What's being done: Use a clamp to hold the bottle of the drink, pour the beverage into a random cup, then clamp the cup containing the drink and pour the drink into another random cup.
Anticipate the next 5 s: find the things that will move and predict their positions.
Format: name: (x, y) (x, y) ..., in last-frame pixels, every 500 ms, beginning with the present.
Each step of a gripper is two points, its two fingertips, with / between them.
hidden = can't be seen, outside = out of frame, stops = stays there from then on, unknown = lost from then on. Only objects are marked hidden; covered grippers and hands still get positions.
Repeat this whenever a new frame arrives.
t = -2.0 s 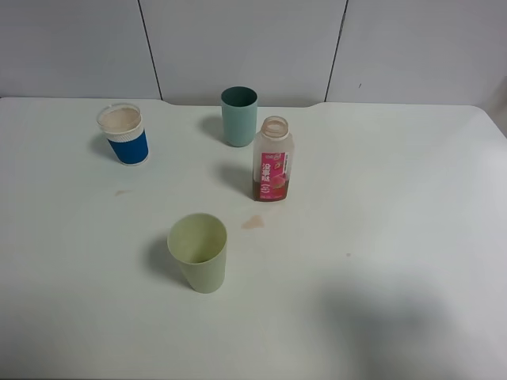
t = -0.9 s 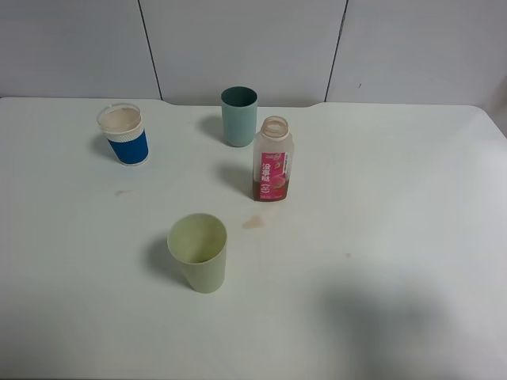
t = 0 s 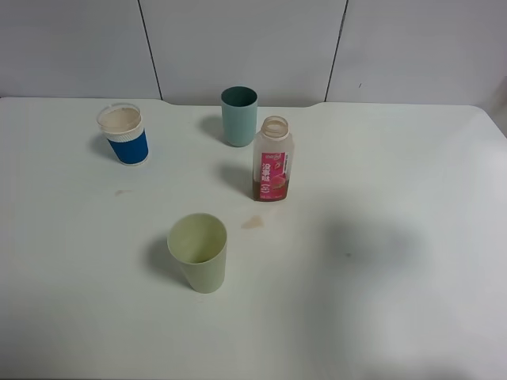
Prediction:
black robot gripper: outside outside (440, 165)/(501, 123) (408, 165)/(459, 122) (375, 172)/(415, 130) (351, 181)/(387, 139) (336, 175)/(374, 129) (321, 176)/(357, 129) (305, 183)/(335, 137) (294, 184)/(321, 142) (288, 188)/(312, 146)

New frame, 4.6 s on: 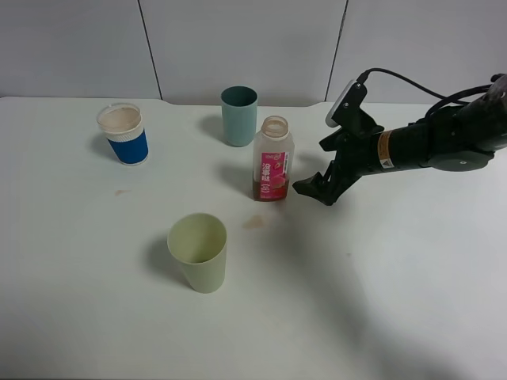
clear drink bottle with pink label: (273, 161) (273, 161) (273, 161) (273, 160) (269, 159) (262, 157) (256, 157) (257, 145) (266, 118) (280, 90) (278, 92)
black robot gripper: (293, 185)/(319, 142) (286, 190)/(310, 147) (276, 194)/(298, 152) (265, 196)/(287, 154) (255, 195)/(277, 155) (248, 190)/(267, 159) (246, 185)/(261, 161) (248, 172)/(263, 150) (257, 147)/(272, 125) (266, 121)/(283, 98) (267, 124)/(284, 101)

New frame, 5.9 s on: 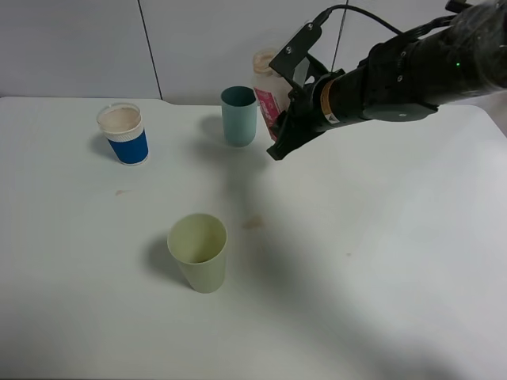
clear drink bottle with pink label: (274, 96) (270, 109) (287, 127) (291, 137) (279, 152) (273, 166) (267, 168) (258, 171) (250, 170) (243, 174) (244, 178)
black robot gripper: (269, 128)/(285, 104) (272, 141)/(287, 116) (292, 160)/(306, 132) (299, 167)/(311, 137) (292, 179)/(298, 143) (289, 193)/(292, 150) (286, 194)/(287, 149) (276, 196)/(275, 147) (267, 193)/(261, 143) (262, 194)/(252, 145) (266, 195)/(252, 148)

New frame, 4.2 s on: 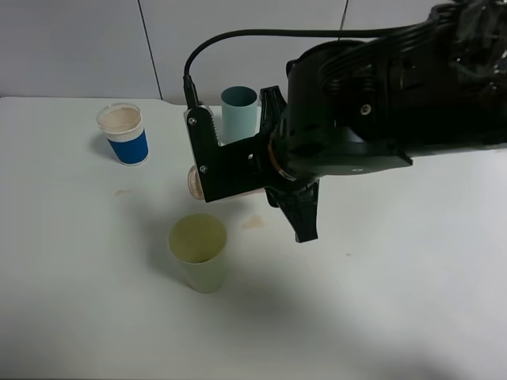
clear drink bottle with pink label: (249, 169) (241, 176) (246, 178) (246, 178) (233, 170) (232, 168) (236, 168) (239, 169) (243, 170) (246, 171) (249, 171)
black robot gripper: (266, 192)/(259, 142) (261, 195)/(250, 147) (268, 196)/(254, 148) (270, 195)/(253, 148) (256, 188)/(240, 141) (257, 186)/(238, 139) (262, 184)/(240, 138) (266, 184)/(242, 138) (270, 183)/(243, 139) (274, 182)/(245, 139) (278, 181)/(246, 139)

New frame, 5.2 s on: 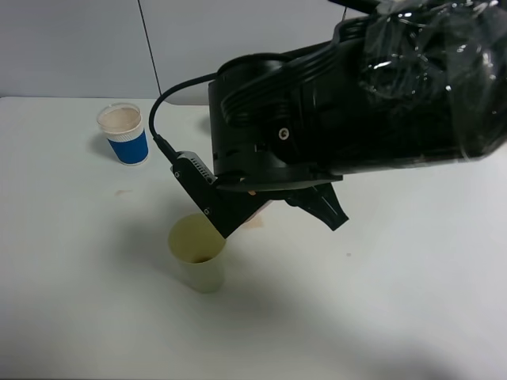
clear drink bottle with pink label: (250, 172) (236, 169) (234, 169) (234, 166) (232, 164) (227, 164) (227, 159) (227, 154) (225, 148) (220, 146) (215, 143)
black robot gripper: (280, 180)/(246, 139) (266, 178)/(233, 137) (265, 178)/(231, 137) (265, 174)/(230, 133) (264, 171)/(228, 131) (259, 170)/(222, 130) (260, 164)/(221, 125) (259, 159)/(220, 121) (257, 150)/(215, 115) (253, 146)/(207, 114) (248, 141)/(199, 113)

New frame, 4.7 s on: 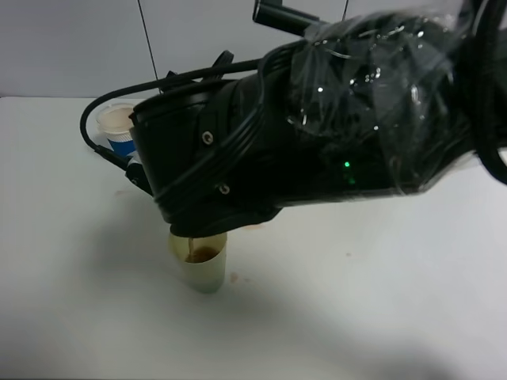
clear drink bottle with pink label: (216, 146) (214, 141) (211, 135) (207, 131) (205, 130) (200, 135) (197, 138) (211, 123) (238, 96) (265, 70) (298, 67)
black robot gripper: (250, 145)/(202, 116) (247, 137)/(197, 111) (244, 130)/(193, 107) (240, 124)/(187, 103) (238, 123)/(183, 103) (234, 128)/(176, 109) (231, 131)/(172, 112) (239, 124)/(194, 98) (253, 110)/(237, 73) (268, 96)/(279, 50) (292, 87)/(314, 54)

